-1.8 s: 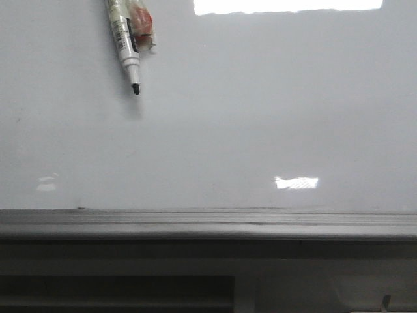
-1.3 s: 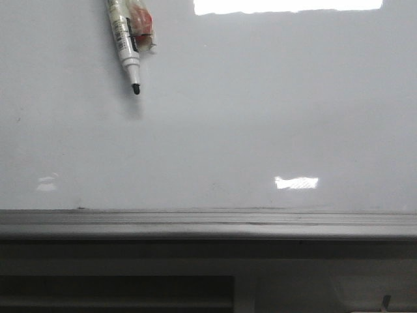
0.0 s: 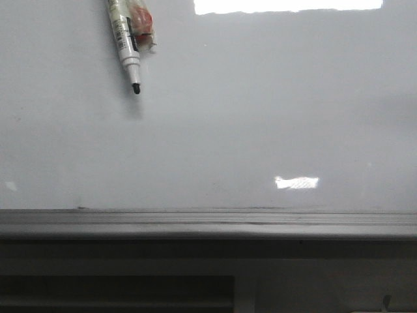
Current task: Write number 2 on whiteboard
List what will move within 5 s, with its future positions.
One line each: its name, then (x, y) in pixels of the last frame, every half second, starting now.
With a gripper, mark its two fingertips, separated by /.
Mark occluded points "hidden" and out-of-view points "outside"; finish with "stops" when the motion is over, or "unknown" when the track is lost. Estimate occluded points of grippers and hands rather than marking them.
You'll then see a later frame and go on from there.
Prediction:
white marker with taped red magnet: (126, 31) (126, 31) (126, 31) (126, 32) (128, 29) (110, 31) (73, 54) (76, 54) (85, 46) (83, 46) (115, 37)
left gripper: outside outside outside (151, 39)/(120, 67) (159, 45)/(139, 62) (118, 63)/(104, 68) (63, 117)/(53, 111) (56, 123)/(48, 117) (63, 110)/(55, 104) (63, 104)/(52, 100) (64, 96)/(48, 94)

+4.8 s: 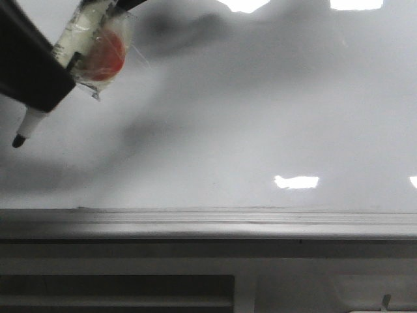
white marker with taped red magnet: (81, 47) (165, 21) (247, 4) (277, 12) (322, 7) (335, 48) (339, 101) (365, 64) (309, 17) (249, 29) (223, 28)
left gripper: (64, 96)/(48, 94) outside outside outside outside outside outside outside outside outside (238, 23)/(199, 25)
right gripper: (98, 0)/(116, 7) outside outside outside outside outside (358, 64)/(375, 77) outside outside outside outside

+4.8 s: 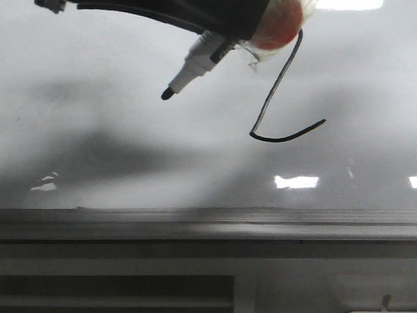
white marker with taped red magnet: (242, 29) (194, 27) (146, 25) (115, 33) (120, 43) (123, 45) (124, 60) (124, 64) stops
left gripper: (257, 21)/(215, 23) (210, 25)/(175, 28) (164, 29)/(136, 33) (129, 50)/(102, 52) (145, 30)/(136, 61) (155, 35)/(139, 65) (159, 27)/(106, 35) outside outside outside outside

